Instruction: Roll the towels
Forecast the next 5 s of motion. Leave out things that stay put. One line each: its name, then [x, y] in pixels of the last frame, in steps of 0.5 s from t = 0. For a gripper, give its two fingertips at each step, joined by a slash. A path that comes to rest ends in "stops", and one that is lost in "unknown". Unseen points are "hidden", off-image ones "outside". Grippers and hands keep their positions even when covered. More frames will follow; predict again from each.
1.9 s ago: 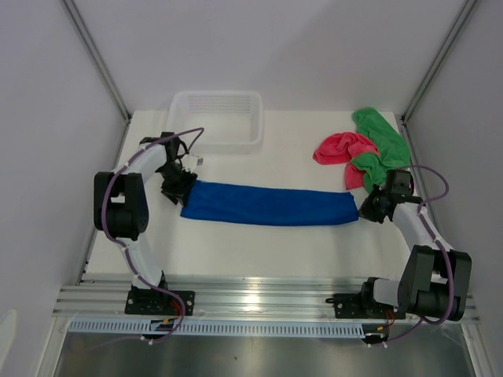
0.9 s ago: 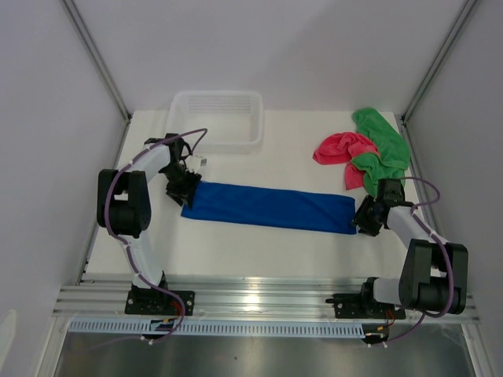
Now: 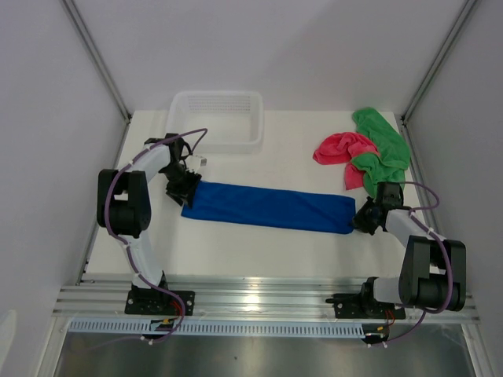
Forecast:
blue towel: [269, 207] [272, 207] [268, 207] [265, 207] [258, 207] [252, 205] stops
robot's left gripper: [184, 205]/[191, 208] [184, 205]/[191, 208] [184, 205]/[192, 207] [191, 204]/[198, 206] [209, 210]/[215, 211] [214, 212]/[215, 212] [212, 212]/[214, 212] [200, 209]/[206, 209] [202, 204]/[211, 206] [203, 210]/[212, 212] [211, 213]/[211, 213]
robot's right gripper: [350, 225]/[350, 225] [358, 214]/[358, 214] [374, 196]/[374, 196] [275, 187]/[275, 187] [248, 192]/[248, 192] [228, 191]/[228, 191] [220, 203]/[220, 203] [210, 204]/[218, 203] [250, 185]/[259, 185] [287, 190]/[296, 191] [283, 191]/[287, 192]

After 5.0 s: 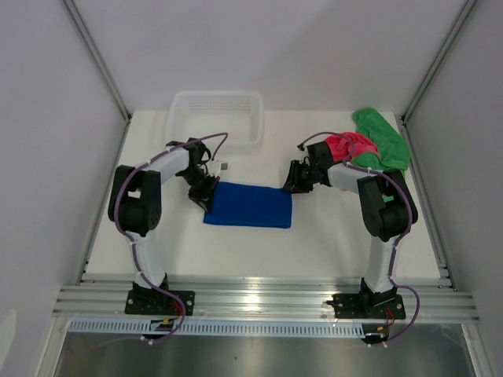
blue towel: [248, 205] [248, 205] [247, 207] [246, 210] [247, 228] [247, 232] [247, 232] [246, 232] [252, 232] [264, 230] [265, 226]
robot's left gripper: [211, 213]/[211, 213] [210, 213]/[210, 213] [204, 222]/[204, 222] [199, 221]/[205, 223] [199, 203]/[206, 206] [198, 206]/[205, 209] [201, 206]/[209, 207] [200, 205]/[208, 207] [200, 205]/[207, 206] [233, 183]/[239, 186] [246, 187]/[253, 190]
robot's right gripper: [283, 191]/[288, 192] [283, 191]/[287, 192] [281, 190]/[287, 192] [285, 194]/[285, 194] [287, 233]/[290, 234] [277, 194]/[288, 191] [248, 191]/[255, 187] [234, 196]/[240, 192] [248, 192]/[248, 192] [284, 194]/[288, 194] [282, 189]/[282, 189]

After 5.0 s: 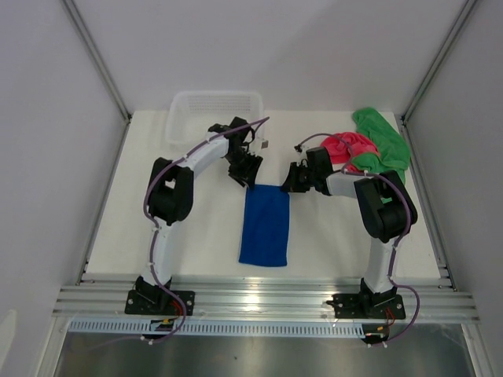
robot's left gripper: [246, 187]/[253, 190] [247, 196]/[247, 197] [246, 195]/[247, 196] [244, 197]/[245, 197] [244, 197]/[245, 197] [245, 197]/[245, 197] [241, 193]/[245, 195] [232, 163]/[244, 174] [239, 260]/[229, 281] [250, 259]/[243, 277] [246, 269]/[246, 271]
robot's right gripper: [282, 189]/[282, 189] [275, 195]/[276, 195] [278, 191]/[283, 191] [276, 191]/[281, 190] [273, 196]/[275, 195] [279, 192]/[279, 192] [279, 191]/[281, 190] [293, 174]/[301, 172] [295, 205]/[303, 203] [298, 212]/[306, 210] [296, 214]/[304, 212]

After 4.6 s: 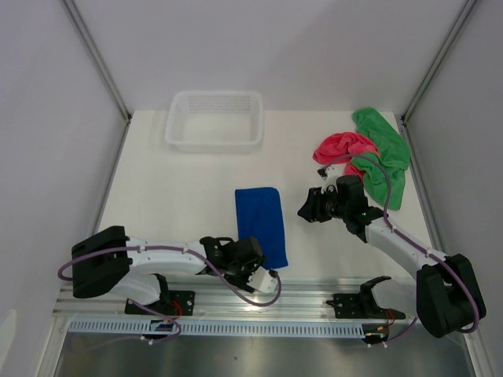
blue towel: [262, 229] [260, 226] [258, 223] [257, 221] [256, 220] [255, 219] [255, 221] [252, 227] [250, 227] [250, 221] [250, 217]
robot's left gripper: [249, 260]/[242, 277] [245, 264]/[245, 265] [237, 248]/[237, 249] [236, 242]/[236, 243] [234, 241]/[234, 242] [234, 240]/[234, 241] [230, 245]/[231, 246] [232, 246]/[232, 247] [234, 212]/[235, 214] [235, 206]/[235, 206] [234, 202]/[236, 204]
robot's right gripper: [298, 213]/[306, 210] [296, 215]/[303, 212] [280, 237]/[284, 226] [264, 255]/[266, 242] [260, 256]/[262, 243] [261, 260]/[263, 249] [262, 256]/[262, 255] [268, 241]/[268, 241] [270, 214]/[270, 214] [271, 209]/[274, 205] [271, 203]/[276, 198]

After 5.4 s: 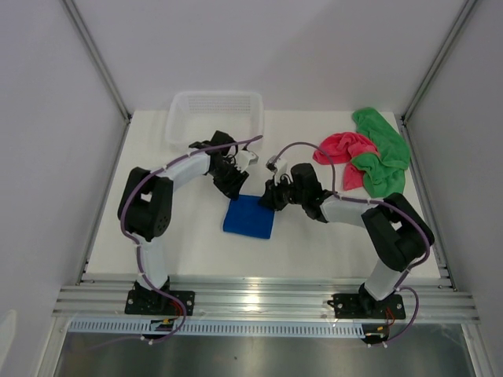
blue towel: [250, 217] [250, 217] [251, 215] [251, 213] [251, 217] [248, 226] [246, 229] [247, 228] [252, 228] [255, 230] [257, 226]
robot's left gripper: [231, 193]/[237, 199] [230, 180]/[235, 193] [236, 214]/[230, 235] [236, 216]/[231, 235] [234, 222]/[234, 222] [230, 234]/[230, 235] [231, 236]/[231, 237] [232, 232]/[231, 240] [232, 229]/[232, 240] [238, 234]/[238, 234] [240, 232]/[241, 233]
robot's right gripper: [258, 202]/[260, 200] [262, 207]/[264, 206] [263, 207]/[265, 205] [263, 206]/[265, 205] [270, 205]/[275, 201] [269, 235]/[272, 224] [257, 243]/[261, 228] [260, 238]/[260, 238] [270, 231]/[270, 231] [270, 233]/[270, 233] [274, 227]/[274, 227]

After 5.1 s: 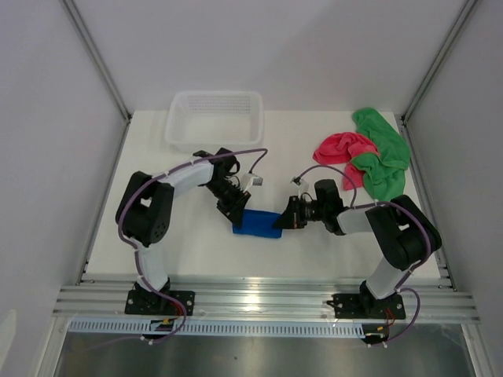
blue towel: [258, 223] [260, 222] [259, 229] [258, 236] [260, 235] [259, 235] [259, 235] [259, 235] hidden hidden [259, 218]
robot's left gripper: [239, 226]/[241, 227] [238, 215]/[245, 221] [240, 233]/[240, 233] [236, 232]/[241, 234] [229, 195]/[237, 206] [261, 223]/[257, 243] [263, 226]/[259, 245] [263, 229]/[259, 248] [265, 221]/[263, 240] [266, 220]/[264, 232] [260, 220]/[260, 220]
robot's right gripper: [273, 225]/[273, 225] [276, 223]/[276, 223] [273, 235]/[273, 235] [275, 239]/[275, 239] [277, 236]/[277, 236] [276, 235]/[276, 235] [276, 234]/[276, 234] [276, 232]/[276, 232] [278, 224]/[282, 227] [294, 218]/[302, 223] [301, 211]/[310, 209]

